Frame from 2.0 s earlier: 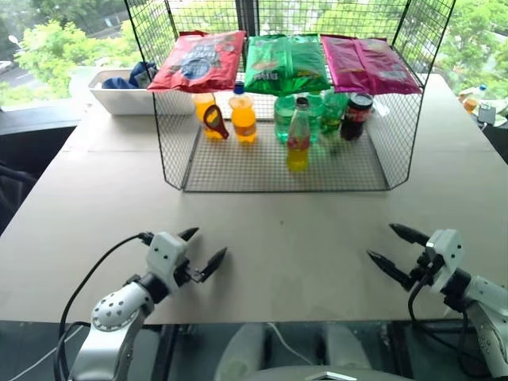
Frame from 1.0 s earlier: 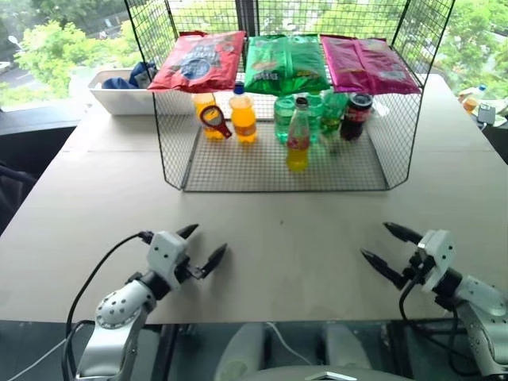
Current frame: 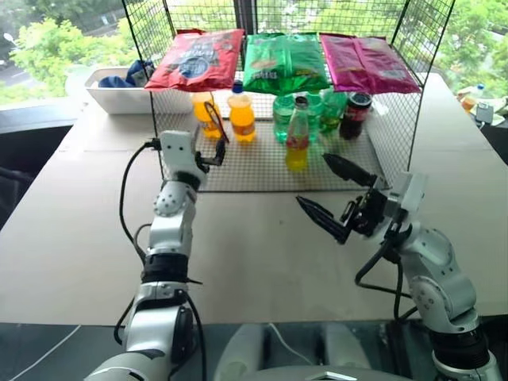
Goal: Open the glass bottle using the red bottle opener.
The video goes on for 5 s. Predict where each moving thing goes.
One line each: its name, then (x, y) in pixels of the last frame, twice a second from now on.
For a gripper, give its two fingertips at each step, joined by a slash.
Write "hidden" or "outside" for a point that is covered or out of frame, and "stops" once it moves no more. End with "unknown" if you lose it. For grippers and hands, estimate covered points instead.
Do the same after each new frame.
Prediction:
red bottle opener: (216, 121) (212, 121) (208, 121) (206, 121) (225, 116) (288, 180) (301, 216) (303, 218) (304, 233) (320, 223) (334, 214)
left gripper: (193, 137)/(223, 138) (199, 128)/(219, 128) (206, 121)/(214, 120) (210, 118)/(216, 121) (231, 113)/(237, 116) (298, 183)/(302, 188) (310, 223)/(313, 228) (314, 226)/(316, 231) (294, 183)/(298, 190) (289, 153)/(306, 161) (287, 127)/(315, 137)
right gripper: (296, 197)/(323, 155) (294, 197)/(321, 157) (294, 198)/(321, 159) (294, 201)/(321, 161) (293, 204)/(319, 170) (288, 244)/(305, 220) (285, 250)/(293, 234) (293, 244)/(297, 237) (294, 259)/(298, 253) (308, 244)/(312, 240) (321, 231)/(325, 228)

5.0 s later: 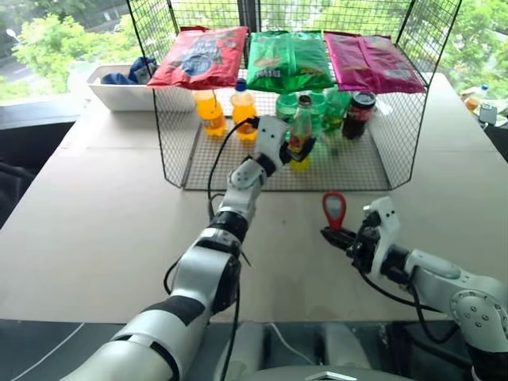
red bottle opener: (334, 214) (363, 172) (370, 159) (376, 149) (389, 132) (379, 132) (375, 133) (372, 135) (352, 138) (317, 146) (299, 157)
glass bottle of orange soda: (300, 137) (303, 136) (305, 135) (296, 144) (272, 168) (272, 185) (274, 189) (274, 190) (277, 191) stops
metal bottle cap: (305, 99) (309, 99) (312, 98) (301, 108) (272, 131) (272, 150) (274, 157) (273, 158) (277, 160) stops
left gripper: (287, 127)/(315, 137) (297, 130)/(323, 140) (298, 129)/(321, 136) (290, 136)/(312, 145) (268, 155)/(291, 171) (269, 170)/(292, 189) (267, 165)/(296, 190) (268, 156)/(289, 177) (270, 163)/(284, 175) stops
right gripper: (321, 231)/(325, 228) (347, 188)/(352, 185) (354, 173)/(361, 170) (360, 163)/(367, 160) (374, 145)/(381, 143) (365, 144)/(373, 142) (361, 145)/(369, 144) (360, 147)/(367, 145) (344, 148)/(351, 145) (317, 150)/(321, 146) (303, 155)/(306, 151)

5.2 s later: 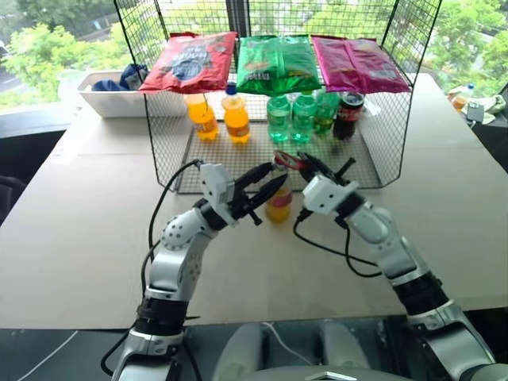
red bottle opener: (292, 162) (292, 158) (297, 149) (299, 148) (294, 159) (292, 159) (295, 151) (298, 135) (293, 160) (290, 161) (287, 144)
right gripper: (297, 156)/(299, 152) (297, 148)/(300, 143) (303, 135)/(306, 130) (305, 136)/(308, 131) (297, 152)/(300, 147) (295, 151)/(298, 147) (298, 141)/(302, 136) (303, 124)/(307, 119) (297, 152)/(300, 148) (293, 154)/(297, 149) (292, 130)/(296, 124)

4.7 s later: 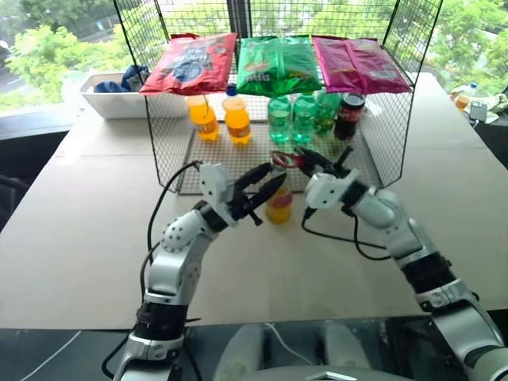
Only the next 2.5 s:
red bottle opener: (289, 160) (286, 133) (308, 133) (311, 136) (317, 161) (324, 192)
metal bottle cap: (278, 162) (268, 171) (266, 173) hidden hidden (198, 259)
left gripper: (271, 164)/(287, 173) (275, 161)/(290, 171) (273, 162)/(288, 172) (267, 170)/(290, 191) (262, 177)/(287, 200) (246, 189)/(271, 214)
right gripper: (293, 152)/(297, 148) (291, 114)/(295, 109) (308, 133)/(312, 128) (310, 143)/(315, 139) (311, 173)/(318, 168) (314, 204)/(333, 194)

